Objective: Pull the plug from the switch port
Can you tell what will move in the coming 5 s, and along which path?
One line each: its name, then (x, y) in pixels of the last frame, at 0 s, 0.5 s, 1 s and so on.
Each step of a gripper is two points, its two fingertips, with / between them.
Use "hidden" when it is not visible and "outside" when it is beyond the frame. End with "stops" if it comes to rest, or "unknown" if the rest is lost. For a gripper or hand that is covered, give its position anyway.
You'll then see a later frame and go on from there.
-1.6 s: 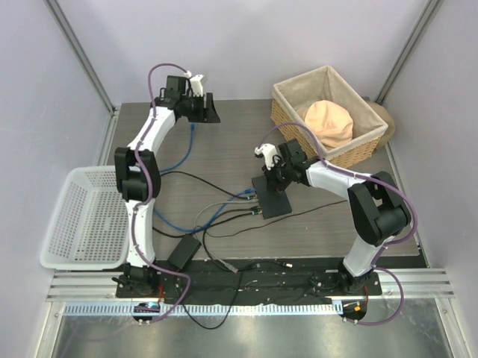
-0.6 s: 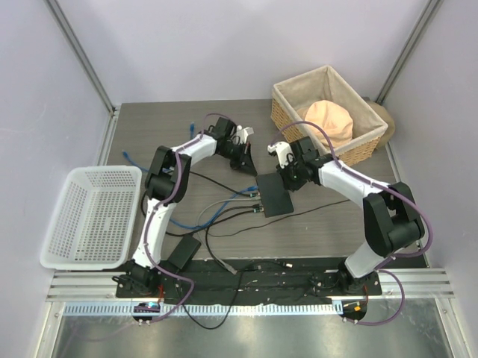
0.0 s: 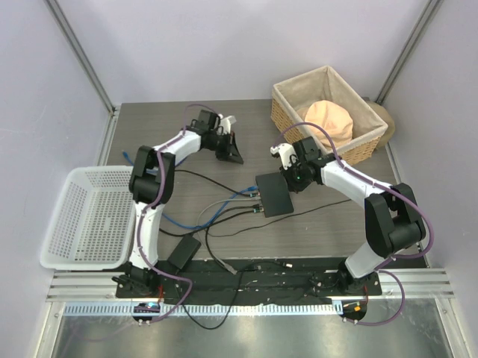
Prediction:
blue ethernet cable: (206, 215) (208, 213) (210, 213) (210, 213) (210, 213) (210, 213) (210, 213) (210, 213) (210, 213) (205, 204) (200, 194)
robot's left gripper: (244, 162)/(244, 162) (257, 178)/(257, 178) (255, 167)/(259, 166) (246, 175)/(251, 173) (255, 184)/(259, 183) (257, 186)/(260, 185) (258, 186)/(259, 186) (258, 186)/(259, 186) (257, 186)/(258, 186) (250, 186)/(251, 186) (203, 126)/(204, 126)
robot's right gripper: (290, 189)/(290, 189) (291, 193)/(291, 193) (289, 192)/(289, 192) (280, 189)/(280, 189) stops

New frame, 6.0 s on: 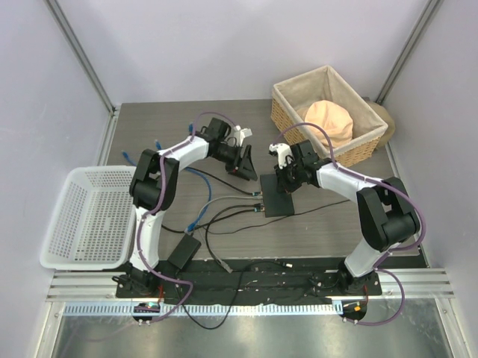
black ethernet cable with metal plug: (195, 181) (195, 181) (195, 181) (195, 181) (195, 181) (193, 183) (191, 184) (183, 177) (179, 170) (181, 171) (173, 162)
robot's left gripper: (249, 178)/(256, 177) (254, 188)/(260, 188) (257, 190)/(261, 190) (259, 193)/(262, 192) (259, 193)/(261, 193) (259, 193)/(261, 193) (255, 194)/(257, 194) (247, 170)/(247, 170) (210, 148)/(219, 157) (213, 155)/(218, 168) (212, 160)/(212, 160)

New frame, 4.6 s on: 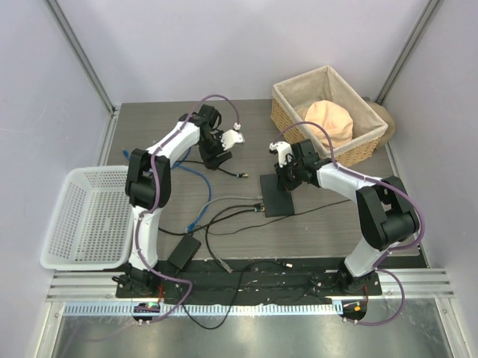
black ethernet cable with metal plug: (181, 172) (170, 160) (156, 143) (166, 145) (172, 149) stops
robot's left gripper: (213, 157)/(216, 170) (207, 152)/(207, 152) (169, 97)/(173, 103) (183, 107)/(195, 120) (243, 161)/(249, 168) (249, 187)/(256, 189) (259, 194)/(264, 194) (261, 196)/(265, 197) (261, 196)/(263, 198) stops

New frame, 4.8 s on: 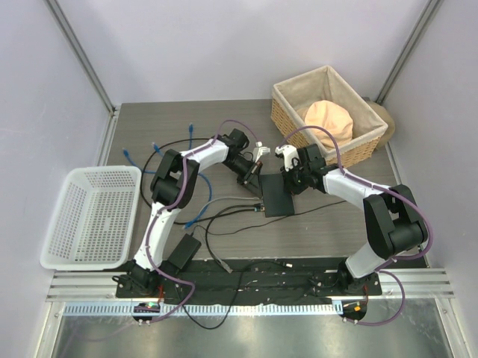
grey ethernet cable: (217, 224) (214, 225) (213, 226) (210, 227) (206, 212) (192, 186) (185, 181) stops
robot's left gripper: (261, 196)/(261, 196) (259, 197)/(259, 197) (257, 197)/(257, 197) (250, 200)/(250, 200) (241, 171)/(241, 171) (195, 115)/(196, 115) (178, 111)/(184, 116) (190, 108)/(204, 116) (242, 182)/(248, 185) (257, 190)/(262, 190) (257, 180)/(263, 179)
robot's right gripper: (286, 190)/(286, 190) (285, 190)/(285, 190) (285, 190)/(285, 190) (284, 189)/(284, 189) (283, 187)/(283, 187) (282, 186)/(282, 186) (282, 186)/(282, 186) (282, 186)/(282, 186) (282, 185)/(282, 185) (286, 187)/(286, 187) (292, 179)/(292, 179)

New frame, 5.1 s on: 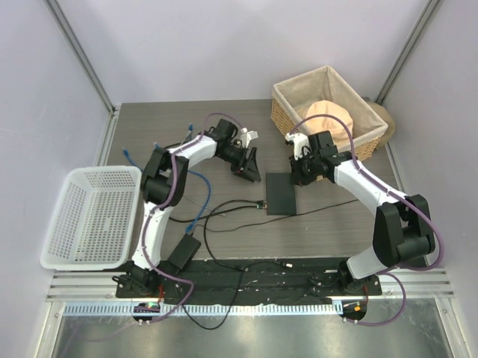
robot's left gripper: (254, 180)/(261, 179) (243, 188)/(251, 190) (260, 197)/(265, 197) (263, 200)/(266, 201) (263, 201)/(266, 201) (264, 201)/(267, 202) (264, 202)/(266, 202) (265, 202)/(265, 202) (265, 201)/(265, 201) (263, 201)/(263, 201) (244, 181)/(245, 182)
robot's right gripper: (292, 182)/(292, 182) (287, 198)/(287, 198) (287, 196)/(287, 196) stops

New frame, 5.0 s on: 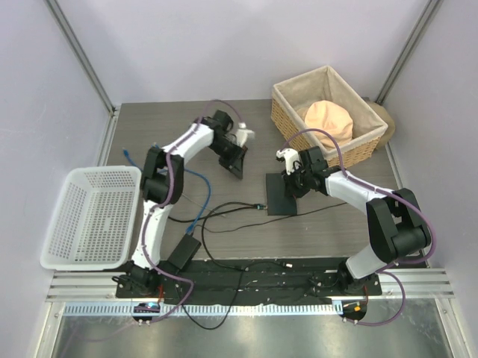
blue ethernet cable: (192, 185) (192, 185) (192, 185) (191, 184) (178, 186) (157, 197) stops
grey ethernet cable: (184, 181) (184, 181) (184, 181) (184, 181) (178, 179) (166, 174) stops
black ethernet cable: (216, 231) (216, 231) (216, 231) (215, 227) (193, 188) (166, 142) (178, 156) stops
robot's left gripper: (240, 176)/(242, 177) (224, 179)/(230, 184) (234, 201)/(238, 206) (229, 203)/(229, 203) (191, 137)/(191, 137) (171, 119)/(172, 120) (173, 113)/(188, 120) (243, 177)/(250, 179) (256, 196)/(263, 197) (263, 203)/(268, 205) (263, 205)/(267, 206)

